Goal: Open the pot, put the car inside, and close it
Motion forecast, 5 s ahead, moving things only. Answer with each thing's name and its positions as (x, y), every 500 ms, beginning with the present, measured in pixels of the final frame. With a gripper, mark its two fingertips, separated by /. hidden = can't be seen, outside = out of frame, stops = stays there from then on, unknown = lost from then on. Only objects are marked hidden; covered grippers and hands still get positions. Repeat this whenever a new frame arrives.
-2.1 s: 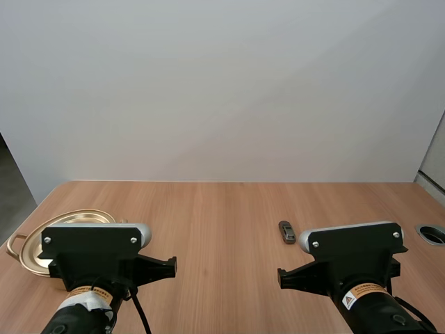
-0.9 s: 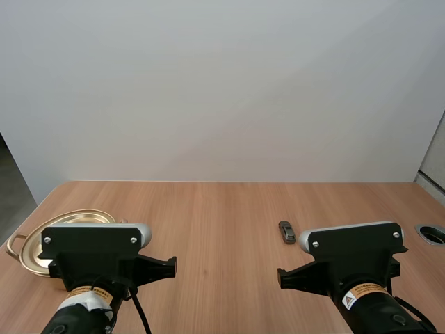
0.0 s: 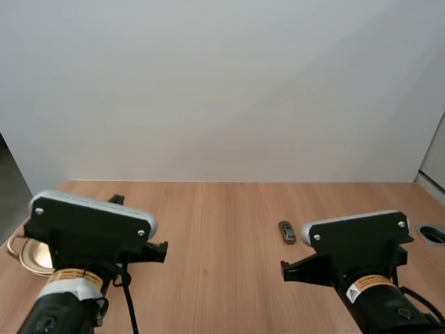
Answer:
robot's left gripper: (117, 200)/(117, 200) (40, 113)/(40, 113) (6, 99)/(6, 99) (72, 162)/(72, 162) (54, 183)/(84, 204) (42, 201)/(77, 221) (48, 233)/(82, 243) (56, 211)/(88, 221) (56, 219)/(83, 227) stops
robot's right gripper: (323, 236)/(323, 236) (373, 162)/(373, 162) (341, 208)/(341, 208) (330, 210)/(330, 210) stops

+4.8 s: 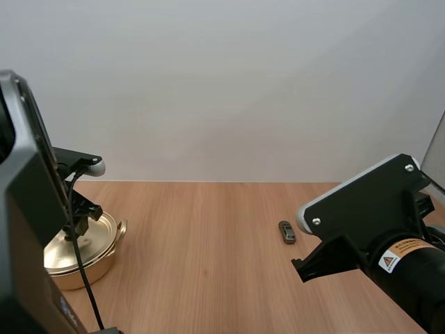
gold pot lid with black knob: (69, 241) (69, 241) (69, 241) (79, 178) (112, 93) (134, 15) (126, 0) (117, 0) stops
robot's left gripper: (58, 225)/(84, 231) (58, 224)/(83, 231) (66, 230)/(79, 233) (74, 179)/(87, 181) (98, 81)/(116, 86) outside outside outside stops
robot's right gripper: (328, 212)/(328, 212) (328, 212)/(328, 212) (328, 212)/(328, 212) (330, 211)/(330, 211) (314, 184)/(314, 184) (278, 167)/(299, 162) (269, 201)/(296, 195) (282, 214)/(308, 210) (280, 228)/(304, 221) (282, 229)/(294, 225) (281, 231)/(294, 227)

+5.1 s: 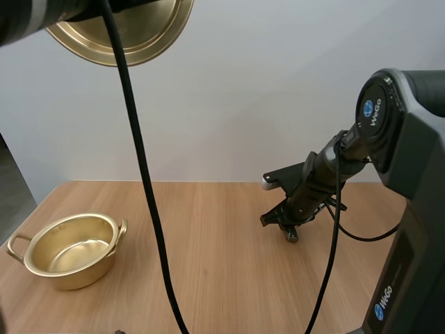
gold pot lid with black knob: (116, 0) (98, 0) (80, 0) hidden (68, 0) (75, 0) (69, 56) (64, 112) (60, 172) (62, 212) (68, 223)
small dark toy car: (289, 231) (235, 212) (181, 192) (123, 198) (94, 238) (85, 254) (79, 259) (73, 264) (69, 268) hidden hidden
robot's left gripper: outside outside outside outside outside outside outside (6, 64)/(34, 67) (53, 158)/(71, 160) (57, 200)/(72, 204) (66, 211)/(79, 214)
robot's right gripper: (281, 227)/(294, 223) (263, 193)/(276, 188) (185, 177)/(197, 169) (107, 186)/(120, 176) (77, 225)/(88, 212) (67, 247)/(75, 232) (63, 245)/(74, 225) (134, 148)/(134, 148) (216, 98)/(216, 98) (304, 83)/(304, 83) (304, 84)/(304, 84)

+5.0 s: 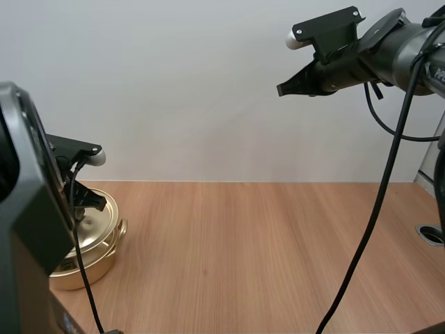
gold pot lid with black knob: (68, 223) (72, 231) (75, 237) (75, 235) (75, 236) (73, 242) (74, 245) stops
robot's left gripper: (66, 211)/(79, 214) (70, 227)/(83, 230) (73, 231)/(85, 234) (70, 225)/(83, 228) (71, 226)/(84, 229) (72, 232)/(84, 235) (69, 232)/(81, 235) (70, 235)/(97, 239) (70, 174)/(100, 179) (101, 109)/(136, 121) (139, 4)/(196, 11)
robot's right gripper: (304, 84)/(304, 84) (304, 84)/(304, 84) (304, 84)/(304, 84) (304, 84)/(304, 84) (302, 86)/(302, 86) (302, 87)/(302, 87) (303, 87)/(303, 87) (303, 87)/(303, 87) (304, 89)/(304, 89) (303, 88)/(303, 88) (296, 79)/(296, 79)

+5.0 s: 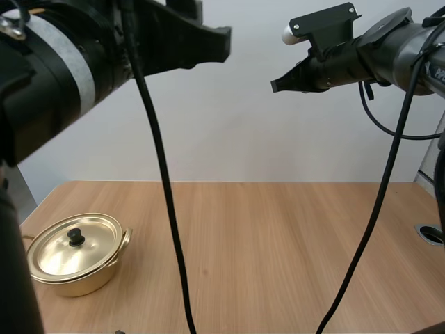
robot's left gripper: (139, 4)/(196, 11) outside/(210, 0) (94, 60)/(149, 54) (113, 202)/(151, 194) (111, 221)/(149, 222) (101, 235)/(139, 231) (116, 237)/(126, 236) (116, 233)/(116, 233) stops
robot's right gripper: (296, 79)/(296, 79) (315, 75)/(315, 75) (350, 108)/(350, 108) (298, 141)/(298, 141) (297, 150)/(297, 150) (297, 150)/(297, 150) (298, 150)/(298, 150) (299, 151)/(299, 151) (287, 174)/(287, 174) (324, 214)/(324, 214) (332, 197)/(332, 197)

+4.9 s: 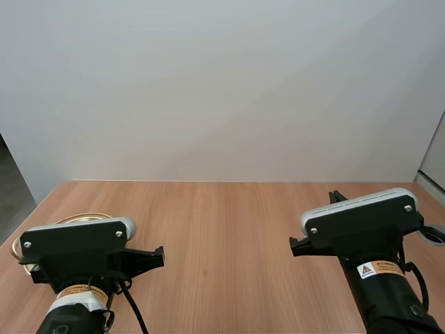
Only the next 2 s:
robot's right gripper: (338, 200)/(338, 200) (320, 237)/(320, 237) (319, 247)/(319, 247) stops

